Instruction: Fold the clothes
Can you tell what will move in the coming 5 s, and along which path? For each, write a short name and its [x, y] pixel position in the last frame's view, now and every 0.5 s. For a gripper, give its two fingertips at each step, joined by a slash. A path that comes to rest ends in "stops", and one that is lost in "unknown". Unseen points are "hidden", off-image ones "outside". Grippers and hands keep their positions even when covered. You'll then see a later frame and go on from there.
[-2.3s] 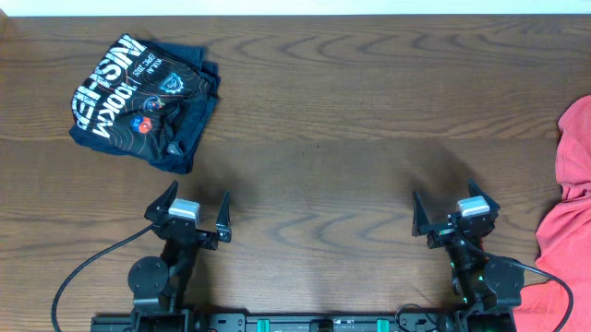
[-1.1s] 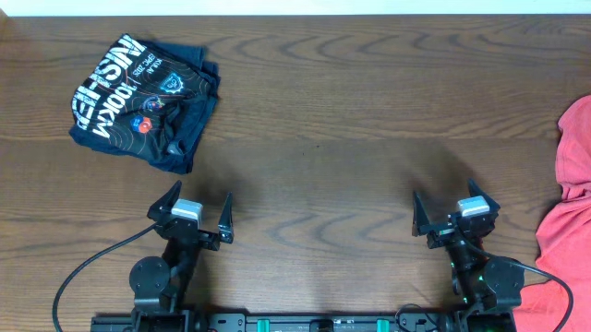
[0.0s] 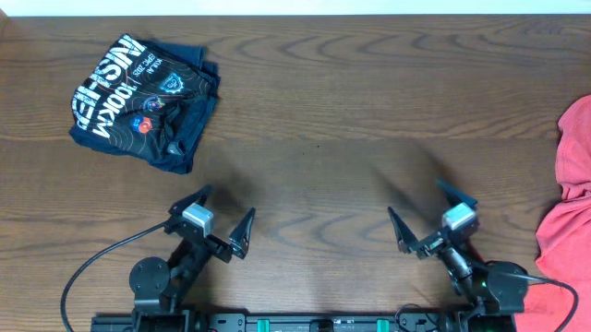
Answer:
red t-shirt: [569, 234] [569, 234] [569, 234] [569, 234] [569, 234] [565, 221] [529, 195] [468, 187] [434, 190] stops
robot's left gripper: [213, 186]/[254, 207] [213, 175]/[253, 189] [212, 164]/[252, 159] [225, 166]/[261, 163] [231, 165]/[265, 163] [232, 166]/[265, 164] [227, 155]/[262, 157] [195, 143]/[242, 157] [226, 151]/[252, 156] [268, 169]/[274, 170] [258, 169]/[266, 170]
robot's right gripper: [390, 207]/[433, 180] [398, 186]/[440, 165] [390, 139]/[429, 140] [533, 107]/[566, 135] [561, 167]/[582, 198] [546, 149]/[546, 149] [405, 85]/[405, 85] [262, 164]/[280, 155] [405, 108]/[415, 111] [416, 110]/[416, 110] [375, 131]/[375, 131]

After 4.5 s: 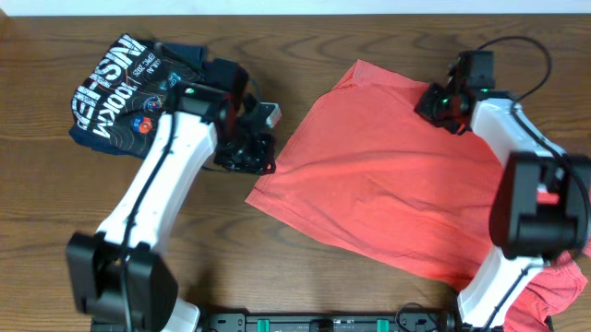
red t-shirt: [434, 190] [430, 192] [425, 192] [410, 192] [371, 191] [372, 190] [377, 184] [377, 184] [377, 184] [396, 176] [412, 170]
robot's left gripper: [268, 169]/[274, 170] [258, 169]/[266, 170] [250, 206]/[252, 206] [232, 211]/[233, 211] [187, 227]/[188, 226] [208, 196]/[218, 194] [232, 188]/[247, 188] [247, 176]/[278, 183] [249, 170]/[280, 178] stops
robot's right gripper: [416, 110]/[416, 110] [375, 131]/[375, 131] [408, 116]/[421, 122] [476, 127]/[490, 139] [494, 133]/[516, 153] [490, 151]/[490, 151] [477, 99]/[477, 99] [509, 77]/[509, 77] [503, 162]/[503, 162] [508, 149]/[508, 149] [501, 105]/[501, 105]

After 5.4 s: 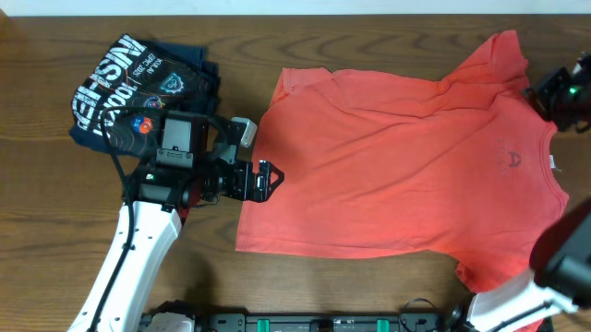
red t-shirt: [412, 170] [415, 163] [419, 156] [421, 154] [421, 154] [421, 154] [421, 154] [420, 163] [417, 171] stops
robot's left gripper: [247, 167]/[283, 176] [241, 169]/[279, 177] [241, 168]/[279, 176] [239, 174]/[277, 181] [235, 186]/[273, 192] [241, 226]/[273, 226] [274, 232]/[290, 230] [300, 275]/[300, 275] [287, 264]/[314, 269] [310, 179]/[318, 183] [270, 164]/[276, 165]
robot's right gripper: [524, 93]/[527, 98] [463, 171]/[470, 176] [488, 160]/[491, 165] [478, 131]/[486, 146] [478, 140]/[493, 158] [471, 158]/[489, 178] [479, 153]/[498, 175] [490, 152]/[511, 176] [486, 159]/[506, 182] [493, 184]/[501, 196] [491, 176]/[499, 188]

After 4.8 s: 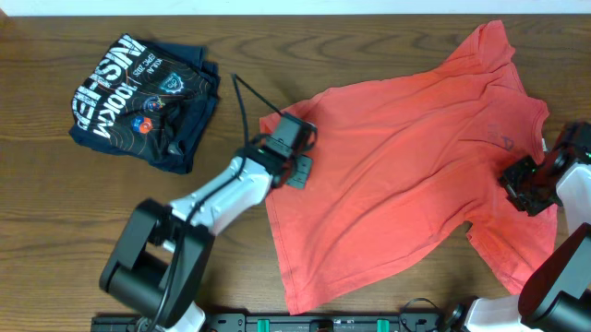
red t-shirt: [414, 172] [412, 172] [390, 178] [386, 177] [392, 175] [393, 174] [410, 175] [450, 178] [459, 179] [460, 179] [453, 178]
robot's left gripper: [289, 163]/[295, 165] [262, 165]/[263, 165] [230, 192]/[231, 192] [209, 193]/[218, 192] [221, 170]/[241, 170] [245, 166]/[264, 170] [245, 167]/[264, 171] [245, 167]/[265, 171] [283, 173]/[306, 183] [311, 187]/[329, 202] [304, 191]/[306, 193]
robot's right gripper: [498, 182]/[506, 193] [489, 175]/[498, 187] [493, 178]/[505, 194] [510, 182]/[511, 184] [577, 157]/[578, 162] [522, 173]/[533, 192] [521, 213]/[527, 227] outside outside [573, 143]/[583, 166] [570, 141]/[580, 164]

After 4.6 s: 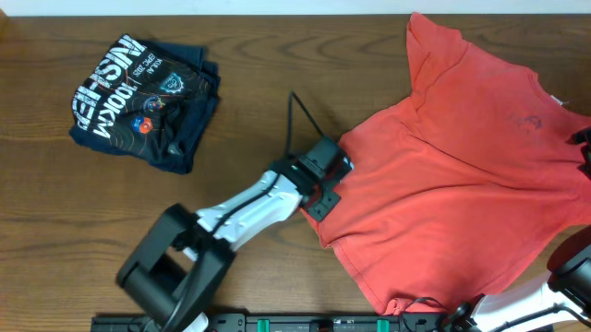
red t-shirt: [460, 179] [451, 177] [443, 176] [440, 175] [433, 175] [423, 175] [423, 176] [430, 176] [437, 177] [428, 179] [409, 182]
robot's left gripper: [312, 191]/[328, 206] [299, 182]/[301, 184] [257, 168]/[274, 178] [270, 151]/[291, 162] [251, 159]/[252, 159] [228, 162]/[230, 163] [226, 149]/[254, 154] [243, 153]/[272, 160] [252, 164]/[269, 171] [248, 189]/[248, 190] [224, 206]/[247, 210]
robot's right gripper: [571, 142]/[581, 165] [569, 141]/[580, 165] [547, 151]/[558, 174] [517, 186]/[524, 202] [514, 187]/[521, 203] [518, 163]/[525, 178] [573, 204]/[573, 204] outside [526, 93]/[528, 98] [464, 89]/[469, 95] [406, 97]/[406, 97]

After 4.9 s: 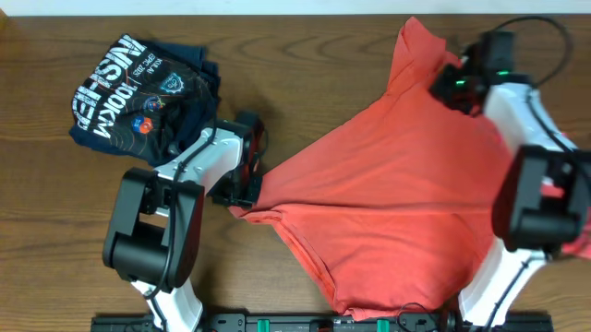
red t-shirt: [414, 183] [389, 178] [364, 173] [340, 168] [391, 154] [423, 146] [427, 145] [431, 145] stops
robot's left gripper: [229, 206]/[245, 210] [213, 182]/[249, 189] [210, 182]/[246, 188] [210, 178]/[247, 184] [211, 176]/[248, 182] [214, 169]/[252, 175] [256, 186]/[275, 191] [256, 184]/[278, 190] [254, 183]/[281, 190] stops
robot's right gripper: [422, 90]/[424, 92] [341, 84]/[341, 84] [275, 113]/[283, 114] [422, 114]/[422, 114] [438, 118]/[438, 118] [545, 81]/[549, 86] [471, 109]/[472, 110] [467, 169]/[467, 169] [475, 210]/[478, 214] [488, 249]/[492, 256] [495, 231]/[500, 247]

